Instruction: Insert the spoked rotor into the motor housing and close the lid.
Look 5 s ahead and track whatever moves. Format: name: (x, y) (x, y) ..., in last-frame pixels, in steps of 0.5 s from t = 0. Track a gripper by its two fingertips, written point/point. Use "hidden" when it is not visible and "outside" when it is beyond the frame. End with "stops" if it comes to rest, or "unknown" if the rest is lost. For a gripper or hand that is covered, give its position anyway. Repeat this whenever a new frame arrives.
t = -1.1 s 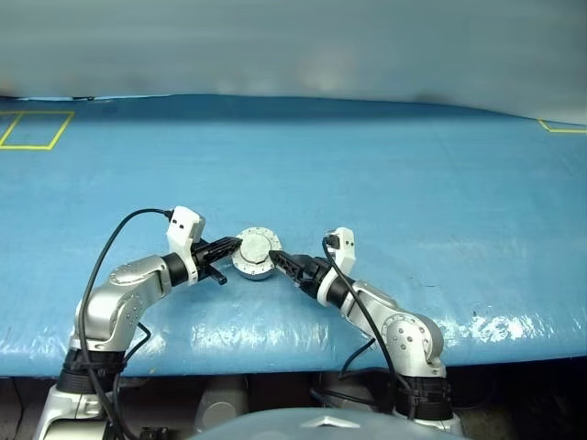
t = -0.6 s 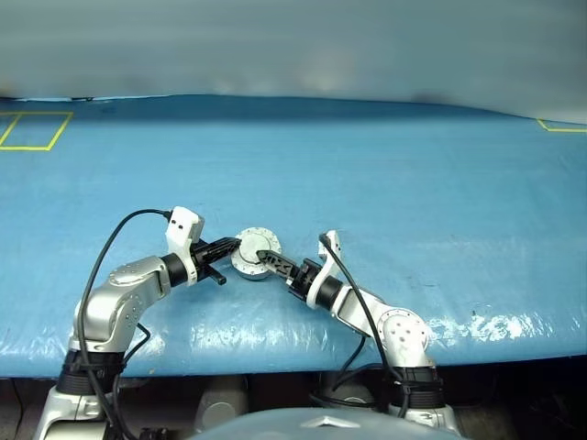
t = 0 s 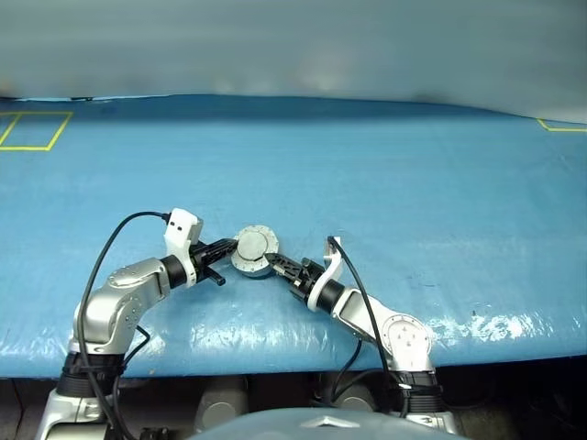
round grey motor housing with lid: (255, 251) (255, 247) (269, 215) (246, 212) (236, 223) (239, 231) (225, 198) (222, 180) (219, 174) (205, 189) (214, 184)
left gripper: (237, 240)/(238, 243) (216, 226)/(236, 223) (219, 220)/(220, 242) (228, 217)/(235, 241) (233, 213)/(237, 242) (238, 217)/(239, 246) (225, 184)/(225, 207) (225, 165)/(224, 188) (227, 154)/(225, 181) (205, 198)/(205, 207) (182, 232)/(218, 238)
right gripper: (264, 255)/(264, 266) (268, 249)/(268, 262) (283, 216)/(283, 231) (263, 212)/(263, 230) (252, 224)/(253, 239) (245, 228)/(249, 243) (293, 219)/(264, 238) (306, 224)/(271, 244) (305, 231)/(271, 251) (303, 235)/(269, 255) (313, 230)/(278, 245)

